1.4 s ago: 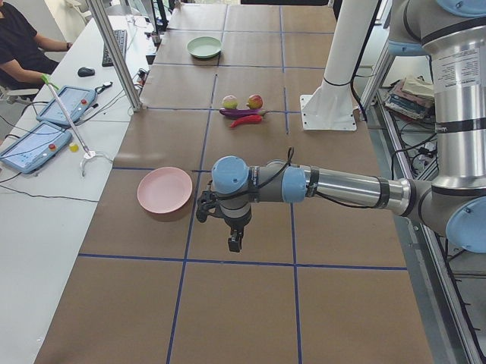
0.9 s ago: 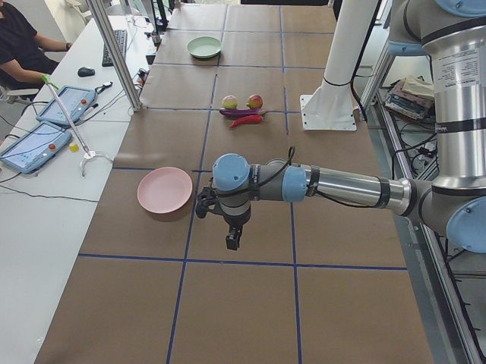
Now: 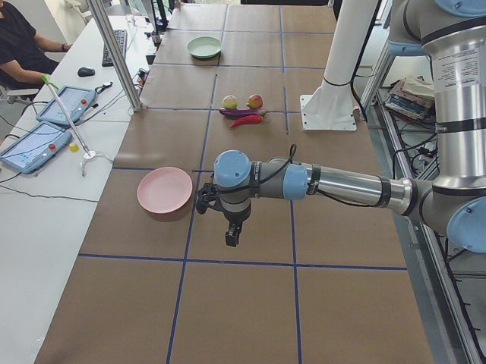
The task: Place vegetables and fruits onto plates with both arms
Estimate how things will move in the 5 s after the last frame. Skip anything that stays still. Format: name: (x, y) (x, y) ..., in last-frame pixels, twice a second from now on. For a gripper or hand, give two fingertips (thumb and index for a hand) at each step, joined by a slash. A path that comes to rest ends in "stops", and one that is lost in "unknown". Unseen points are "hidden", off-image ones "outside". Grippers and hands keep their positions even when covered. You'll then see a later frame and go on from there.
yellow-green peach: (230, 102) (230, 102) (230, 102) (230, 102) (230, 102) (230, 102) (231, 102) (223, 82) (211, 53) (205, 36) (205, 36)
robot's left gripper: (235, 242)/(243, 216) (236, 240)/(244, 215) (236, 240)/(244, 215) (237, 241)/(245, 216) (237, 241)/(245, 216) (236, 240)/(244, 214) (236, 238)/(244, 213) (235, 235)/(243, 211) (232, 232)/(242, 209) (232, 197)/(237, 175) (234, 147)/(235, 128)
robot's right gripper: (249, 5)/outside (249, 7)/(248, 2) (248, 15)/(246, 10) (244, 41)/(242, 35) (236, 80)/(236, 72) (225, 101)/(230, 93) (227, 108)/(231, 99) (225, 95)/(228, 88) (209, 61)/(209, 52) (204, 40)/(202, 30) (205, 41)/(203, 32)

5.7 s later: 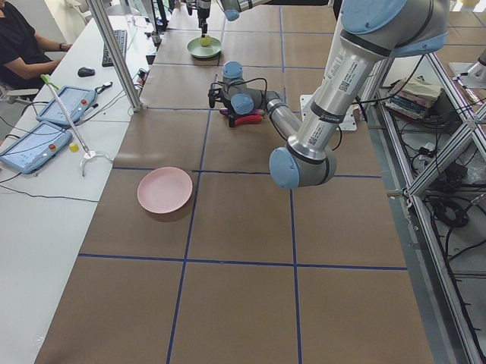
red pomegranate: hidden hidden (255, 102) (255, 102) (255, 102) (255, 102) (256, 102) (256, 102) (252, 96) (248, 89) (237, 75)
purple eggplant: (242, 113) (242, 112) (241, 112) (230, 108) (214, 103) (198, 124) (181, 156) (164, 188) (162, 192) stops
robot's left gripper: (232, 125)/(232, 111) (233, 119)/(233, 107) (235, 119)/(235, 109) (218, 111)/(217, 105) (192, 118)/(190, 112) (159, 165)/(159, 159) (149, 193)/(151, 182) (150, 185)/(152, 170) (168, 170)/(167, 155) (199, 149)/(195, 134) (237, 128)/(230, 114)
robot's right gripper: (204, 38)/(201, 29) (205, 37)/(202, 29) (205, 37)/(202, 28) (207, 36)/(205, 29) (216, 43)/(216, 39) (238, 65)/(241, 62) (257, 86)/(260, 78) (260, 97)/(264, 88) (255, 104)/(259, 95) (252, 107)/(257, 98) (236, 81)/(239, 73)

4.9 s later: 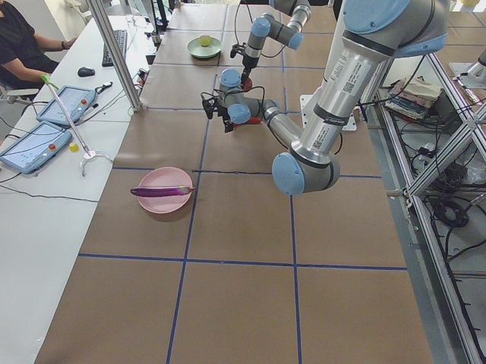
red pomegranate: (245, 84) (218, 51) (210, 45) (206, 44) (202, 43) (203, 46) stops
red chili pepper: (247, 120) (247, 120) (235, 119) (221, 118) (207, 118) (178, 152) (158, 176) (158, 178) stops
robot's left gripper: (224, 133)/(218, 118) (255, 122)/(248, 110) (253, 121)/(248, 112) (243, 113)/(241, 110) (207, 119)/(205, 116) (174, 156)/(173, 154) (160, 182)/(159, 174) (179, 167)/(178, 150) (213, 169)/(216, 150) (208, 203)/(218, 182) (216, 217)/(224, 194)
robot's right gripper: (243, 92)/(247, 85) (217, 57)/(219, 49) (203, 44)/(203, 34) (198, 46)/(199, 36) (202, 48)/(201, 37) (209, 45)/(208, 37) (213, 42)/(212, 34) (216, 24)/(217, 19) (226, 2)/outside outside outside

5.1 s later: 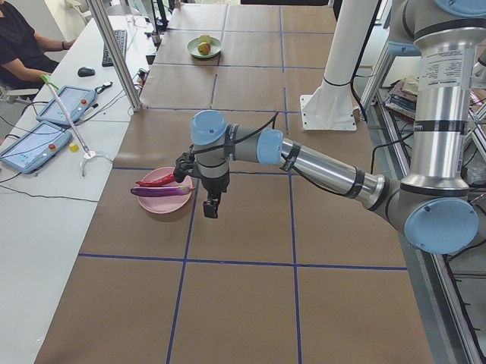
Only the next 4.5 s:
hand on the left: outside (55, 41)/(58, 44) (34, 28)/(37, 27) (3, 8)/(5, 2) (3, 9)/(5, 3) (4, 10)/(5, 4) (5, 10)/(6, 4) (5, 11)/(7, 4) outside outside
robot's left gripper: (216, 217)/(225, 193) (217, 214)/(226, 190) (222, 216)/(229, 192) (225, 220)/(232, 196) (231, 224)/(237, 200) (235, 227)/(241, 203) (235, 226)/(241, 202) (238, 229)/(243, 204) (242, 231)/(246, 206) (246, 233)/(250, 208)

